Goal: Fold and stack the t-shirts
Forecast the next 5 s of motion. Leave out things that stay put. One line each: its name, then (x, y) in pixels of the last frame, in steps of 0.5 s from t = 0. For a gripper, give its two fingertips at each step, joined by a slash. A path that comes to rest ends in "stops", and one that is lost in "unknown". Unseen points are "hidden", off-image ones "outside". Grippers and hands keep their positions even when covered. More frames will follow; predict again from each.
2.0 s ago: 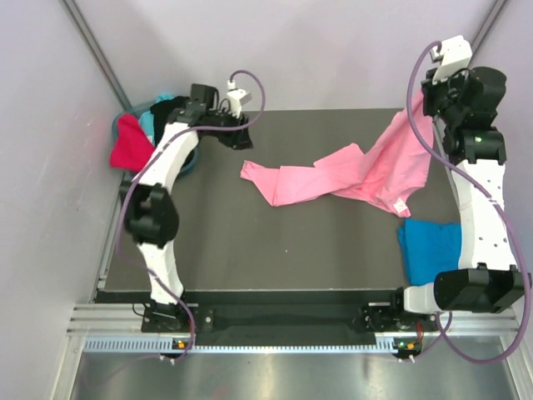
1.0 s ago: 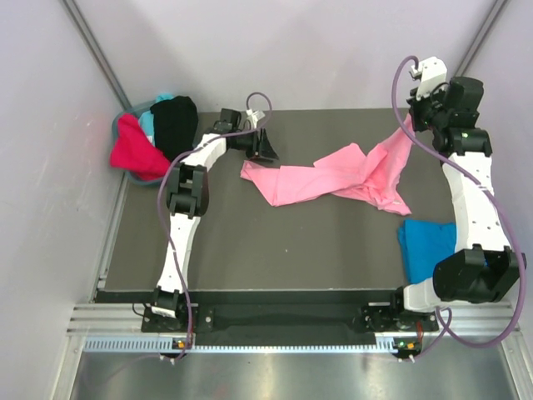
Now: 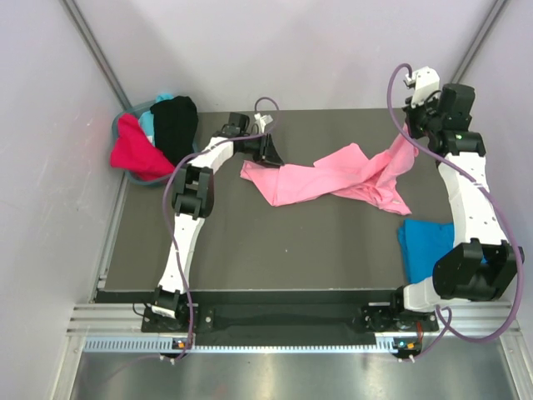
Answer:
pink t-shirt: (346, 174) (346, 174) (346, 173) (346, 173) (346, 173) (346, 173) (346, 174) (346, 174) (346, 174) (345, 173) (338, 158)
robot's left gripper: (282, 164)/(284, 163) (282, 163)/(282, 163) (280, 157)/(280, 157) (270, 137)/(274, 137) (274, 155)/(278, 154) (279, 164)/(283, 163) (284, 167)/(285, 166) (284, 165)/(285, 165) (283, 164)/(285, 164) (283, 162)/(283, 162) (241, 99)/(241, 99)
robot's right gripper: (408, 120)/(408, 120) (408, 121)/(408, 121) (408, 120)/(408, 120) (411, 111)/(411, 111) (410, 112)/(410, 112) (410, 112)/(410, 112) (410, 115)/(410, 115) (409, 117)/(409, 117) (407, 117)/(407, 117) (408, 117)/(408, 117) (428, 56)/(428, 56)

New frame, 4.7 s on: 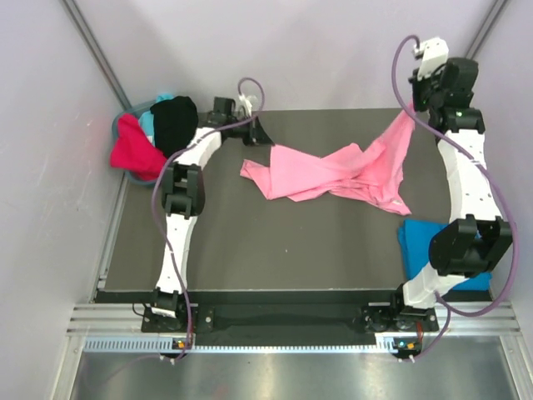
pink t-shirt: (343, 168) (333, 148) (335, 153) (339, 190) (321, 206) (315, 194) (312, 194) (312, 188) stops
robot's left gripper: (274, 143)/(274, 143) (229, 82)/(229, 82) (202, 81)/(202, 81) (137, 86)/(137, 86) (179, 45)/(179, 45) (226, 95)/(226, 95) (241, 120)/(241, 120) (239, 104)/(239, 104) stops
robot's right gripper: (416, 90)/(416, 90) (431, 55)/(431, 55) (519, 69)/(519, 69) outside (510, 21)/(510, 21) (407, 86)/(407, 86) (393, 104)/(393, 104) (395, 85)/(395, 85) (396, 85)/(396, 85) (391, 118)/(391, 118) (400, 107)/(400, 107)

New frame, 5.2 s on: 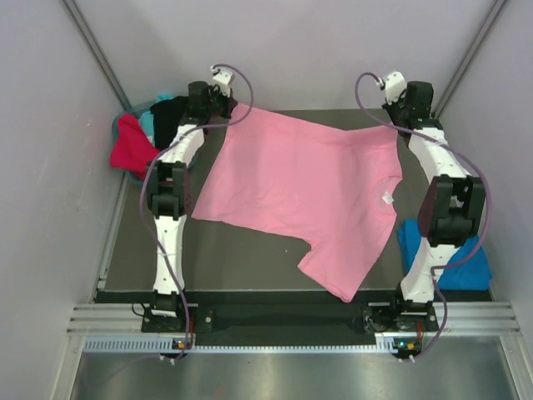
pink t-shirt: (308, 186) (307, 188) (306, 192) (306, 196) (306, 200) stops
robot's left gripper: (236, 102)/(236, 102) (232, 102)/(232, 102) (231, 112)/(231, 112) (228, 121)/(228, 121) (223, 135)/(223, 135) (220, 151)/(221, 151) (214, 148)/(220, 151) (230, 142)/(231, 142) (229, 149)/(230, 149) stops
robot's right gripper: (399, 114)/(399, 114) (395, 121)/(395, 121) (390, 140)/(390, 140) (389, 151)/(389, 151) (386, 173)/(386, 173) (382, 192)/(382, 192) (371, 193)/(379, 189) (361, 171)/(367, 169) (359, 167)/(365, 165) (359, 173)/(365, 170) (361, 173)/(365, 171)

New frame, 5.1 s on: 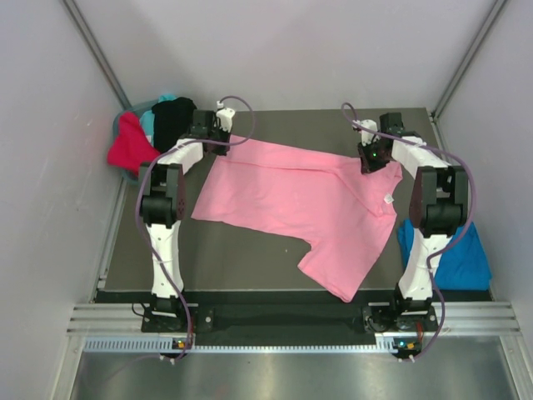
robot's left gripper: (228, 148)/(229, 149) (228, 148)/(229, 149) (229, 148)/(230, 149) (230, 148)/(231, 149) (229, 145)/(230, 146) (227, 142)/(229, 143) (226, 142)/(228, 143) (227, 143)/(229, 144) (228, 143)/(230, 144) (226, 143)/(228, 144) (222, 137)/(227, 140)
robot's right gripper: (363, 172)/(364, 172) (363, 176)/(366, 174) (365, 175)/(367, 174) (364, 174)/(364, 174) (346, 176)/(346, 176) (361, 164)/(369, 161) (359, 173)/(366, 170) (358, 172)/(365, 170) (365, 172)/(365, 172) (342, 184)/(343, 183) (367, 163)/(374, 161)

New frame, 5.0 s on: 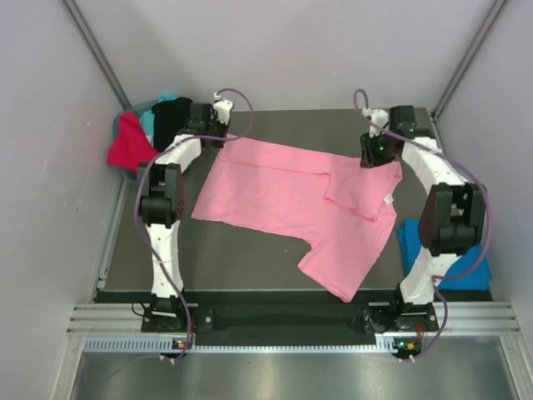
pink t-shirt: (307, 201) (307, 201) (307, 201) (308, 200) (311, 193) (312, 189) stops
robot's left gripper: (223, 138)/(226, 140) (217, 136)/(230, 140) (221, 143)/(232, 147) (224, 148)/(235, 152) (227, 134)/(236, 138) (225, 122)/(236, 126) (209, 104)/(225, 110) (209, 168)/(224, 172) (198, 173)/(213, 176) (194, 172)/(209, 174) (191, 168)/(206, 170)
robot's right gripper: (362, 166)/(369, 164) (392, 161)/(401, 160) (397, 164)/(402, 164) (397, 163)/(397, 163) (397, 153)/(397, 153) (397, 146)/(406, 145) (402, 135)/(412, 129) (368, 252)/(370, 241) (361, 272)/(360, 261) (361, 278)/(359, 268) (360, 283)/(357, 273)

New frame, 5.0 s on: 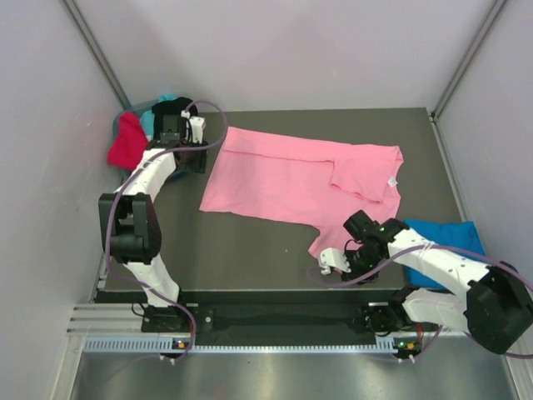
pink t-shirt: (312, 188) (312, 188) (312, 188) (312, 188) (312, 188) (312, 188) (312, 187) (312, 182) (312, 178) (311, 172) (311, 168)
robot's left gripper: (190, 168)/(206, 170) (188, 168)/(204, 170) (189, 182)/(202, 182) (191, 195)/(201, 195) (194, 206)/(204, 207) (198, 210)/(204, 211) (205, 209)/(205, 209) (206, 190)/(206, 190) (214, 169)/(214, 169) (216, 157)/(216, 157) (216, 150)/(216, 150)
robot's right gripper: (360, 282)/(357, 273) (360, 280)/(359, 274) (363, 269)/(363, 269) (362, 265)/(362, 265) (362, 265)/(362, 265) (362, 264)/(362, 264) (366, 264)/(366, 264) (373, 231)/(373, 231) (384, 196)/(384, 196) (387, 168)/(387, 168) (386, 153)/(386, 153)

